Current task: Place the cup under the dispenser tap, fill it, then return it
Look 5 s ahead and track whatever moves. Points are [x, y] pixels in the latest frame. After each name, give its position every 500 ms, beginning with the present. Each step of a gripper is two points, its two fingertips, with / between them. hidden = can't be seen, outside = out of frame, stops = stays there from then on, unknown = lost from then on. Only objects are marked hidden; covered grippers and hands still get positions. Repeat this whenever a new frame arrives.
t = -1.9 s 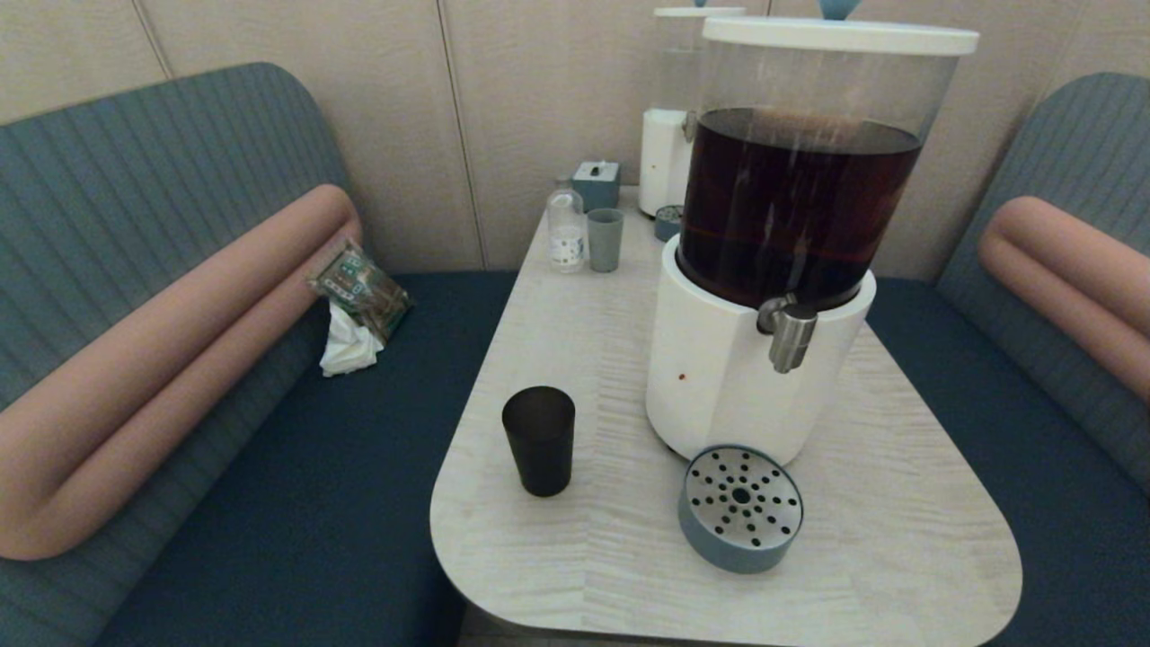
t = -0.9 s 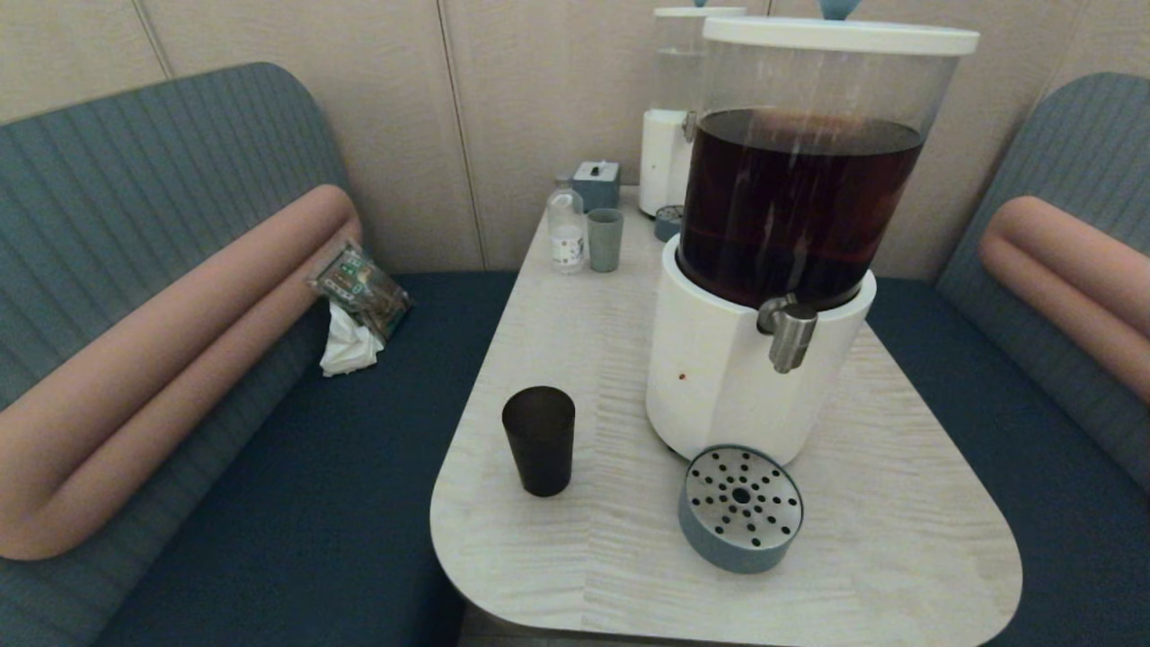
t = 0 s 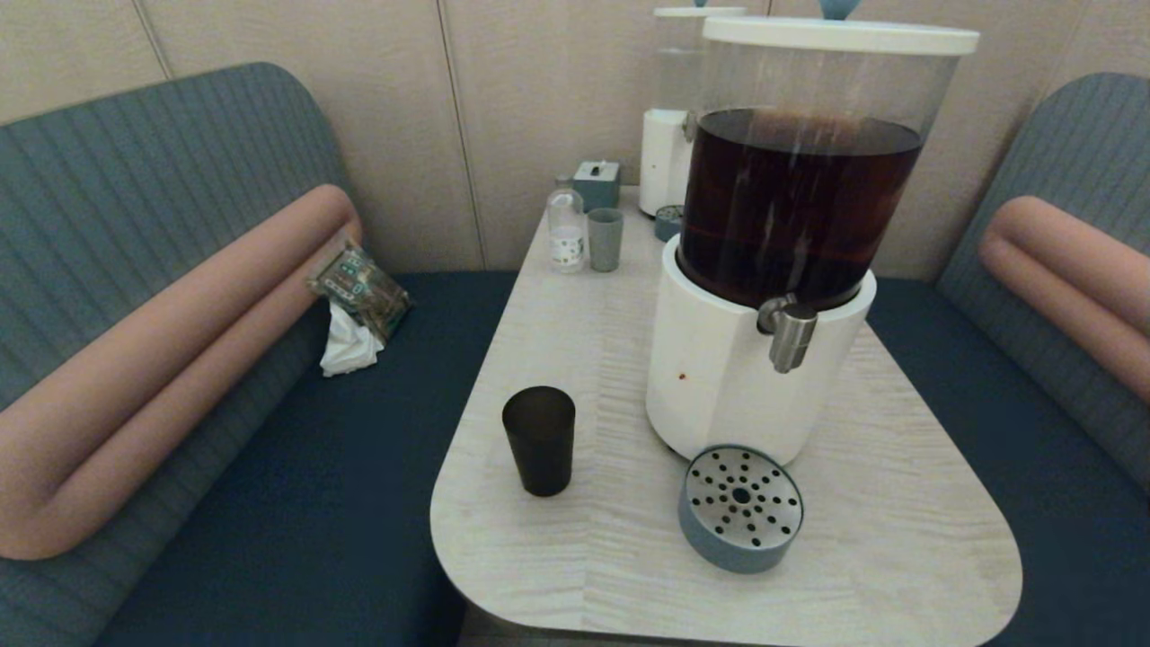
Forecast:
left gripper: outside [22, 609]/[50, 613] [211, 438]/[272, 478] [333, 370]/[402, 433] [402, 398]/[446, 472] [435, 404]/[468, 475] [460, 410]/[489, 469] [481, 416]/[510, 475] [501, 422]/[532, 482] [513, 408]/[545, 469] [523, 398]/[557, 459]

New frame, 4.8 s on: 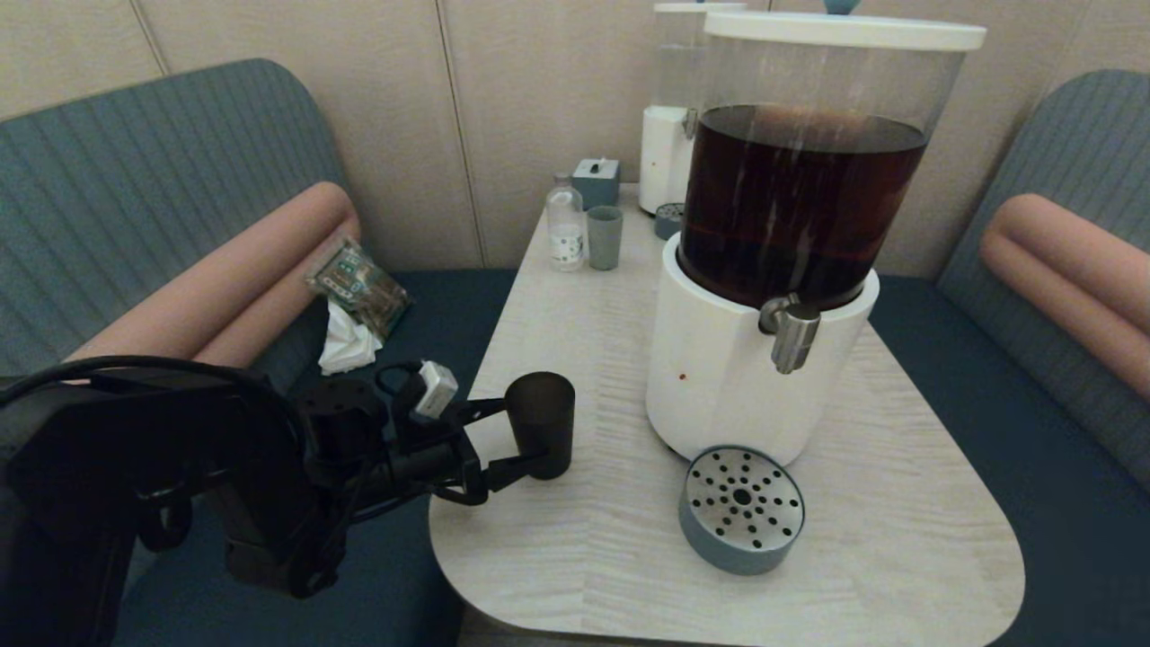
black cup: [541, 424] [541, 424] [541, 423] [540, 420] [534, 413] [523, 403] [522, 388] [586, 414] [651, 440] [698, 447] [720, 440]
left gripper: [519, 399]/[553, 462] [528, 396]/[562, 455] [536, 393]/[570, 449] [543, 392]/[575, 442] [543, 400]/[569, 434] [534, 391]/[557, 425] [532, 376]/[555, 414] [601, 403]/[626, 444] [670, 429]/[698, 474] [713, 441]/[740, 482] [732, 435]/[761, 472]

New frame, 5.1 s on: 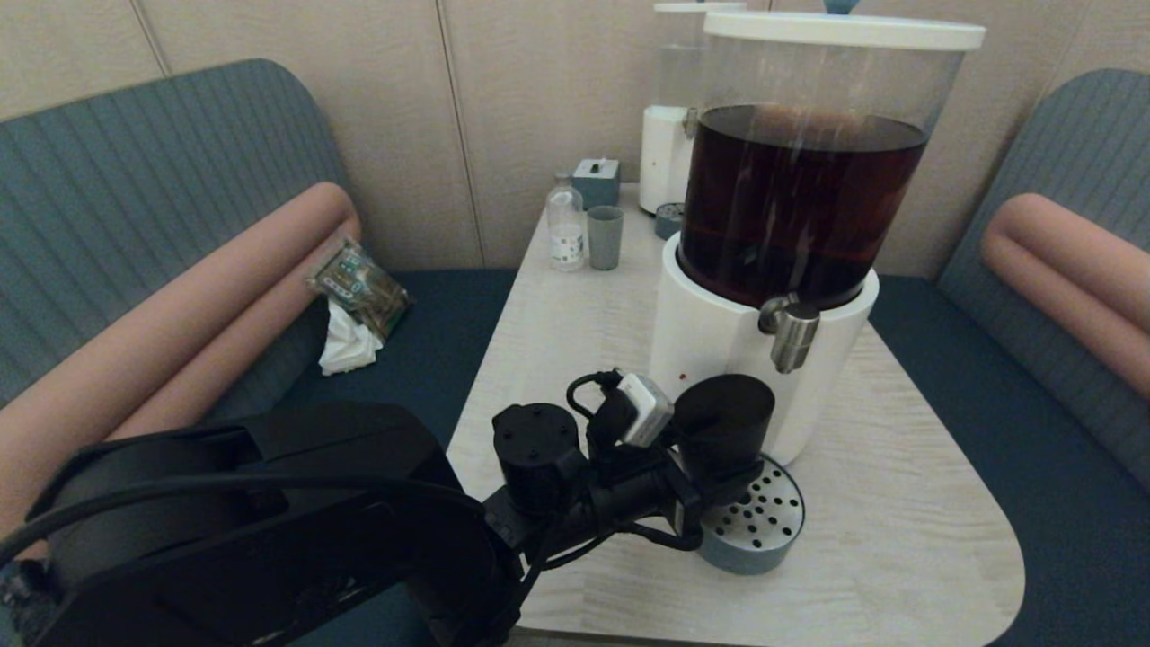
black cup: [722, 437] [744, 430] [751, 444] [749, 453] stops
left gripper: [735, 431]/[764, 467] [755, 425]/[786, 459] [762, 438]/[794, 471] [760, 448]/[791, 482] [760, 447]/[791, 482] [758, 445]/[793, 483] [748, 437]/[798, 486] [732, 424]/[801, 491] [710, 424]/[785, 504] [634, 413]/[713, 492] [484, 353]/[561, 404]

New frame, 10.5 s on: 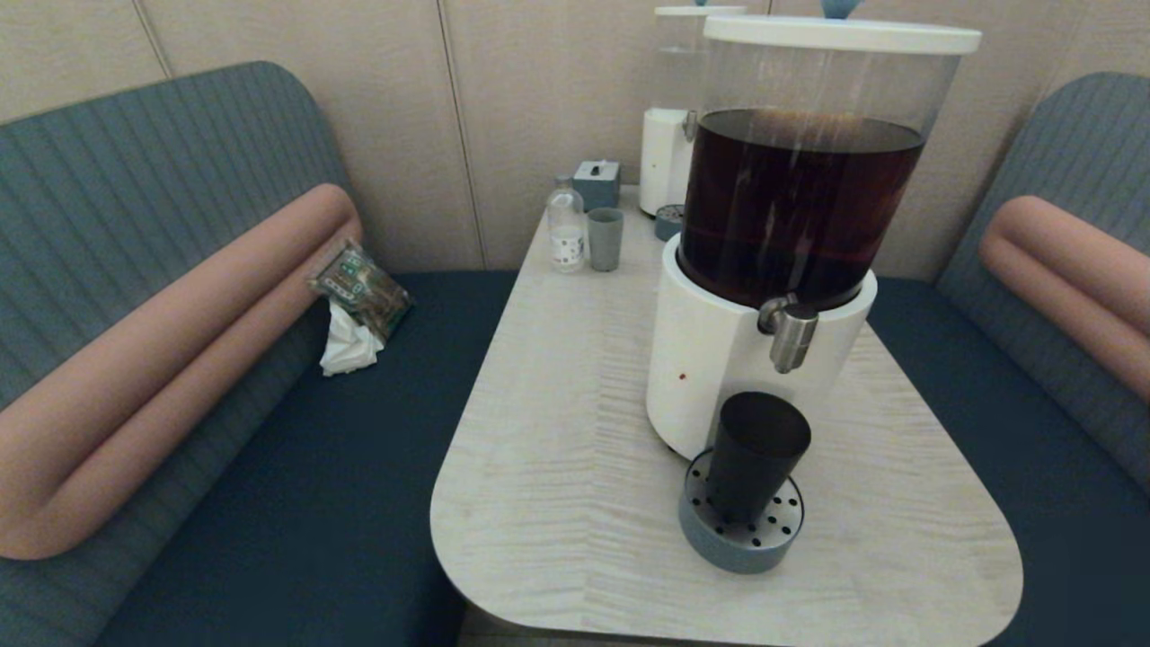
right gripper: outside outside [927, 306]/[928, 315] [874, 317]/[876, 326] [869, 332]/[871, 341] [852, 308]/[854, 317] [821, 306]/[823, 315] [801, 302]/[803, 311] [792, 297]/[794, 306] [787, 291]/[788, 300] [780, 287]/[782, 296]

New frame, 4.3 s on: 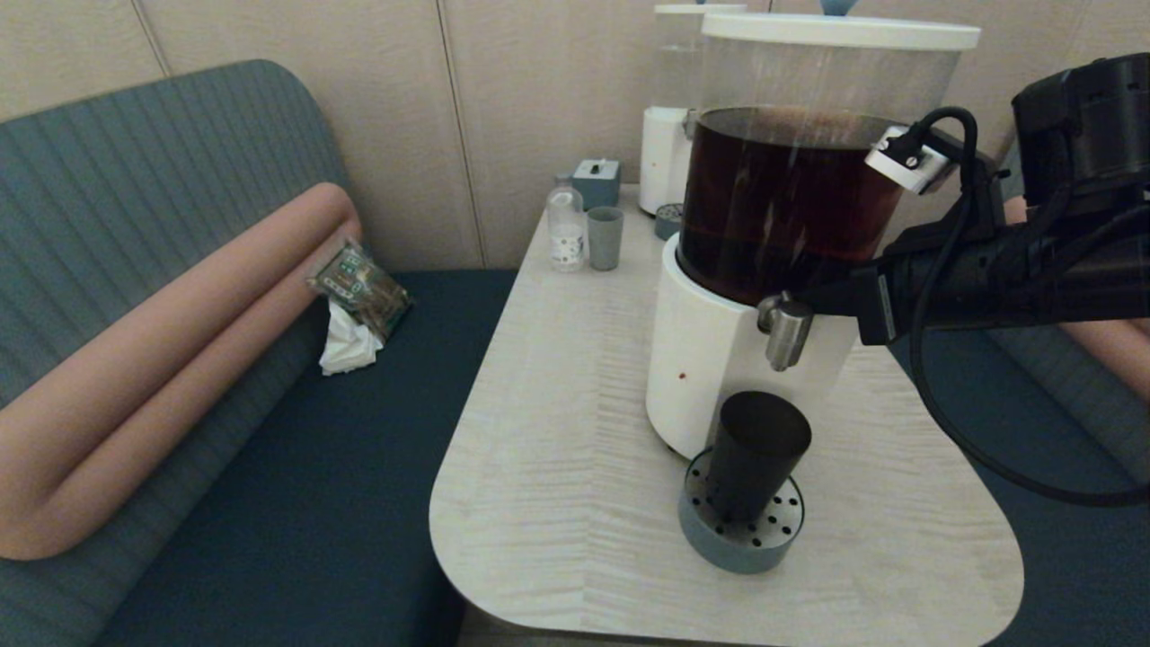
right gripper: [789, 293]/[791, 302] [782, 288]/[784, 297] [777, 286]/[778, 295] [770, 286]/[772, 295] [756, 280]/[758, 289] [752, 278]/[754, 287] [770, 273]/[772, 282] [815, 291]/[817, 300] [882, 342]/[884, 351] [977, 387]/[979, 397] [1039, 404]/[1040, 415]

